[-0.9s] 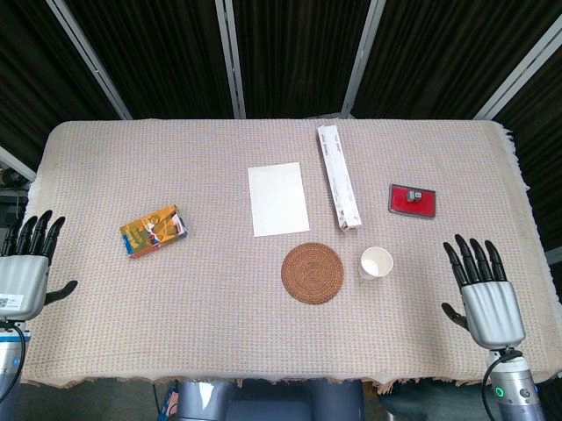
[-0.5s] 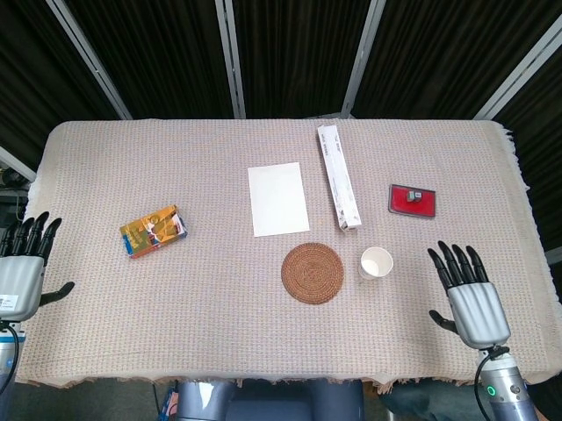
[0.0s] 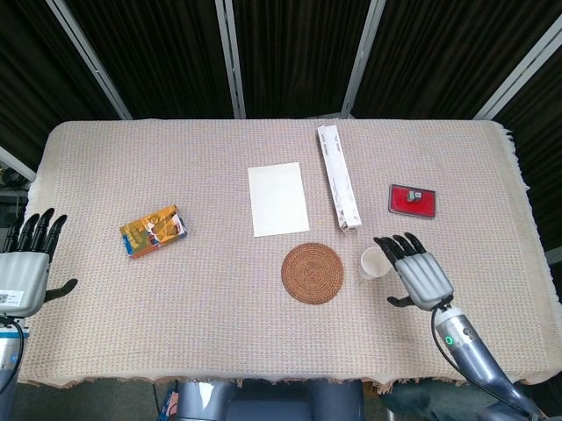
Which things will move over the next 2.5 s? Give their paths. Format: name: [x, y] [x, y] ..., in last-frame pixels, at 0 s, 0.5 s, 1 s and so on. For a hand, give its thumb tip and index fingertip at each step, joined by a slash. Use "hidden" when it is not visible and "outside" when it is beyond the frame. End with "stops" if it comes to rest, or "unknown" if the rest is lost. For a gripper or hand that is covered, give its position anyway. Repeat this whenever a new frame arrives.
white paper cup: [375, 264] [375, 264] [371, 264] [335, 267] [313, 267] [313, 265]
right robot hand: [388, 299]/[375, 239] [375, 281]/[364, 237] [371, 276]/[363, 241] [337, 279]/[324, 244] [317, 284]/[298, 242] [318, 289]/[292, 235]

